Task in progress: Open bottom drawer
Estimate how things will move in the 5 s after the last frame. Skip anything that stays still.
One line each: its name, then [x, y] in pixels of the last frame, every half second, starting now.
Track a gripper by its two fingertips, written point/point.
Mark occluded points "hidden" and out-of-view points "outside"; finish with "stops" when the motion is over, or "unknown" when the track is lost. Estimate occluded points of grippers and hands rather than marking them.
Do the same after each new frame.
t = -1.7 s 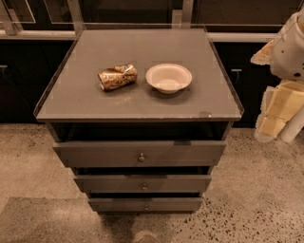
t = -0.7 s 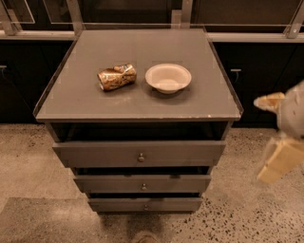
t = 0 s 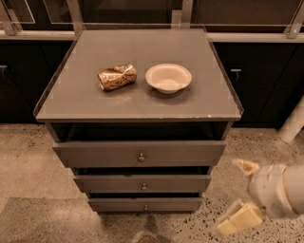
robot gripper: [233, 162]/[217, 231] [229, 167]/[209, 229] [225, 172]/[202, 226] [219, 178]/[193, 224] [213, 183]/[186, 225] [207, 189]/[183, 228] [204, 198]/[180, 233] [198, 207]/[177, 237] [194, 209]/[174, 237] [193, 206]/[171, 235] [191, 202]/[168, 230]

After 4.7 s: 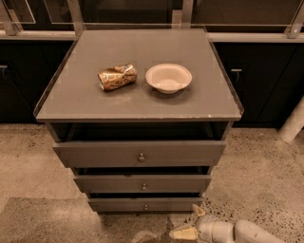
robot gripper: [193, 205]/[171, 234] [189, 201]/[167, 228] [186, 196]/[164, 222] [185, 194]/[162, 218] [185, 194]/[161, 218] [187, 194]/[160, 213] [187, 194]/[160, 211] [187, 194]/[160, 210] [189, 194]/[161, 208] [189, 194]/[161, 208] [183, 194]/[161, 214]

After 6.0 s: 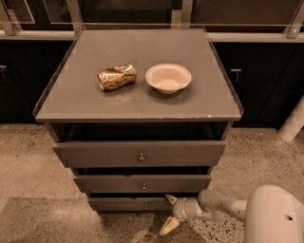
robot gripper: [166, 195]/[161, 233] [167, 194]/[159, 231] [168, 194]/[158, 229] [169, 194]/[158, 228] [171, 193]/[158, 227] [172, 193]/[159, 227] [176, 192]/[160, 220] [177, 191]/[159, 218] [169, 193]/[155, 222] [167, 193]/[154, 225] [166, 193]/[154, 226]

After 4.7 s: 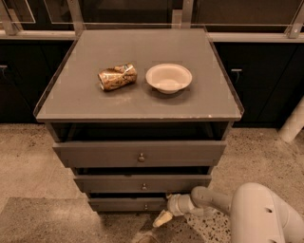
gray wooden drawer with knob: [145, 203] [145, 204] [145, 205] [145, 205] [145, 206] [145, 207] [145, 208] [145, 210] [145, 213] [145, 215] [145, 217]
robot gripper: [167, 193]/[154, 225] [166, 193]/[155, 227] [167, 194]/[155, 227] [167, 194]/[157, 228] [166, 194]/[158, 228] [165, 195]/[158, 231] [162, 197]/[158, 232] [167, 201]/[160, 237] [168, 208]/[161, 241] [171, 212]/[160, 241] [171, 220]/[161, 241]

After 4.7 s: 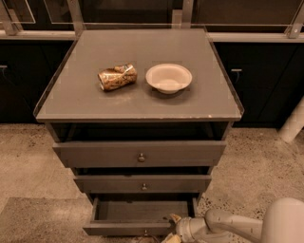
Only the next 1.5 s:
robot gripper: [171, 215]/[161, 241] [171, 222]/[162, 241] [175, 230]/[165, 241] [187, 217]/[172, 241]

